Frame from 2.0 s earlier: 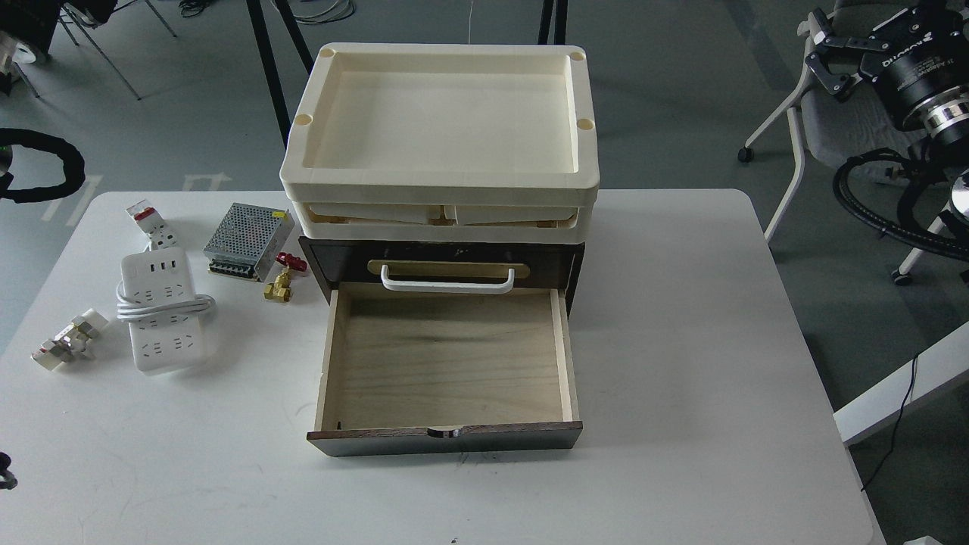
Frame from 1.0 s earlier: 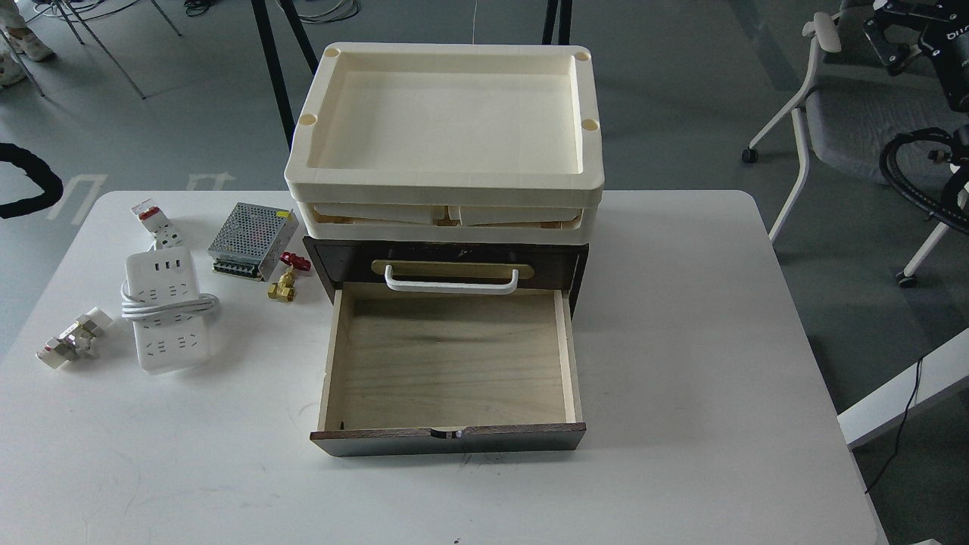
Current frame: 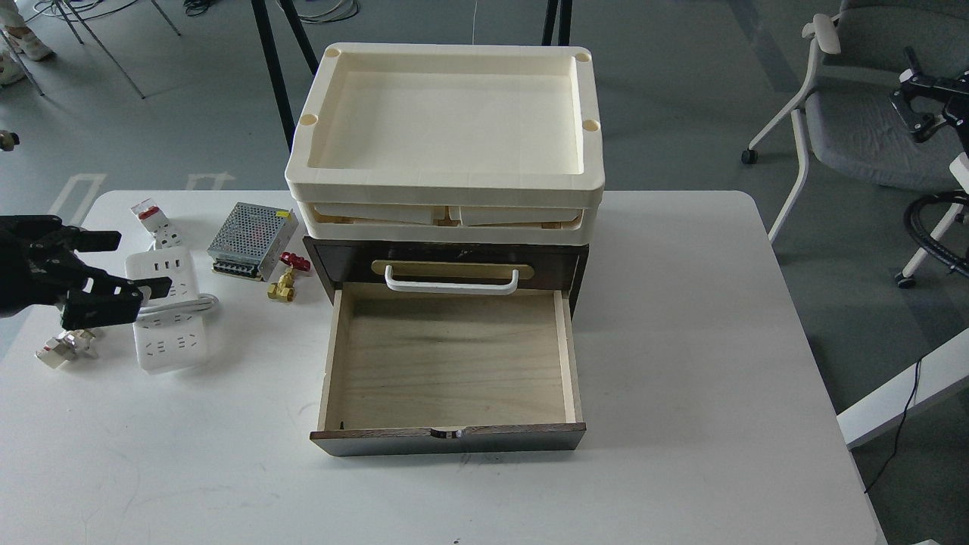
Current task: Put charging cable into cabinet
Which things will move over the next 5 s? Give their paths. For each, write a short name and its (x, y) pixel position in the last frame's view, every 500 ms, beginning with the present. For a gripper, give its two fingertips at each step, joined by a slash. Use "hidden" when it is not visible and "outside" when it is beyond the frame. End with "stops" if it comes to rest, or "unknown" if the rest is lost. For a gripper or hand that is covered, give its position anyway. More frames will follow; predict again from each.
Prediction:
white power strip with cable: (167, 309) (167, 309) (167, 309) (167, 309) (168, 307) (179, 300) (140, 251) (105, 303) (230, 333) (346, 336) (390, 336)
robot's left gripper: (158, 277)/(107, 235) (190, 294)/(144, 260) (186, 310)/(141, 280) (185, 311)/(149, 285) (173, 303)/(152, 286) (172, 287)/(172, 287) (130, 232)/(130, 232) (53, 266)/(53, 266) (223, 307)/(223, 307) (367, 293)/(367, 293) (376, 309)/(376, 309)
robot's right gripper: outside/(915, 49) outside/(913, 61) outside/(913, 70) outside/(914, 81) outside/(914, 85) outside/(915, 92) outside/(915, 93) outside/(913, 92) outside/(914, 103) outside/(920, 113) outside/(920, 121)

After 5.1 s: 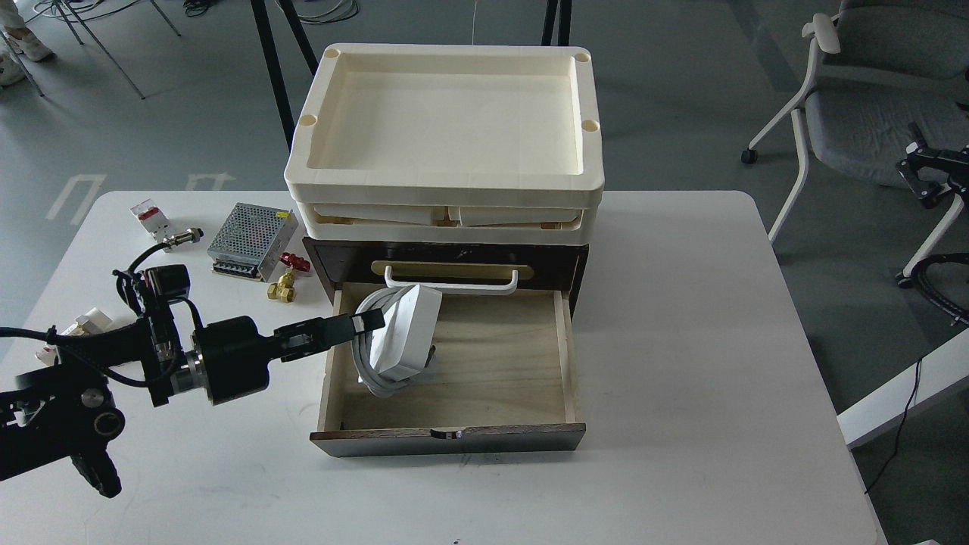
white power strip with cable: (400, 336) (406, 346) (412, 355) (406, 355) (403, 357) (428, 360) (433, 366) (433, 354) (443, 361) (461, 371) (485, 384)
robot's left gripper: (375, 317)/(375, 317) (362, 321)/(362, 321) (384, 339)/(384, 339) (374, 331)/(374, 331) (376, 331)/(375, 331) (409, 343)/(408, 343) (406, 344)/(405, 344) (409, 332)/(408, 332) (428, 330)/(426, 330) (422, 329)/(406, 331) (417, 327)/(399, 330)
robot's right gripper: outside/(920, 122) outside/(919, 130) outside/(919, 133) outside/(919, 141) outside/(919, 141) outside/(918, 148) outside/(917, 151) outside/(919, 154) outside/(919, 158) stops

